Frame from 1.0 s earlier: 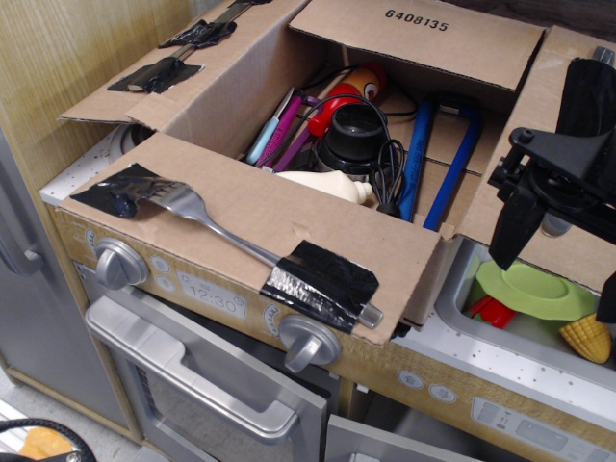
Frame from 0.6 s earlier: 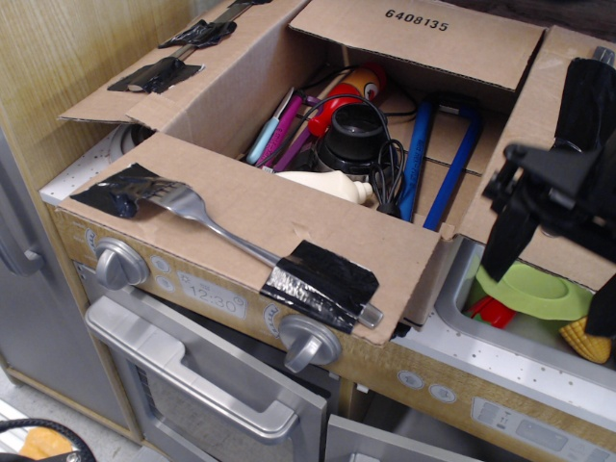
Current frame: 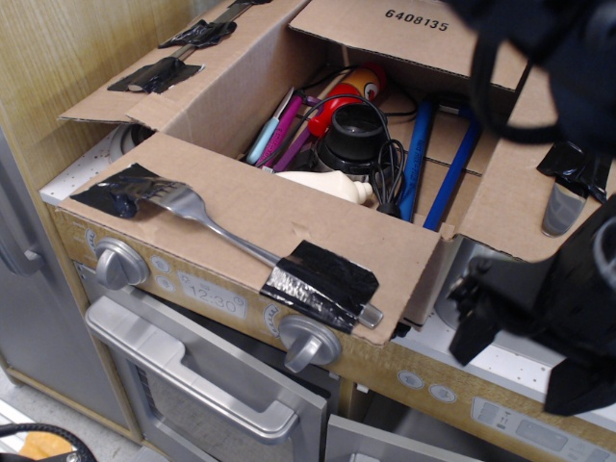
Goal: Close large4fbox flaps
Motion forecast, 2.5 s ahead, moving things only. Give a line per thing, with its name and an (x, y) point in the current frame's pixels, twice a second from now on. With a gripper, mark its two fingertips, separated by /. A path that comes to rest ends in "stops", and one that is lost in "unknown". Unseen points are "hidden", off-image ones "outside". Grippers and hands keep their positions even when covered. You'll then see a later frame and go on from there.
cardboard box flap with taped fork: (252, 231) (250, 224) (237, 190) (281, 113) (310, 110) (300, 135)
black robot gripper: (458, 362)/(552, 412) (407, 367)/(480, 419) (361, 312)/(422, 375) (375, 196)/(424, 270) (384, 108)/(426, 189) (371, 115)/(409, 186)

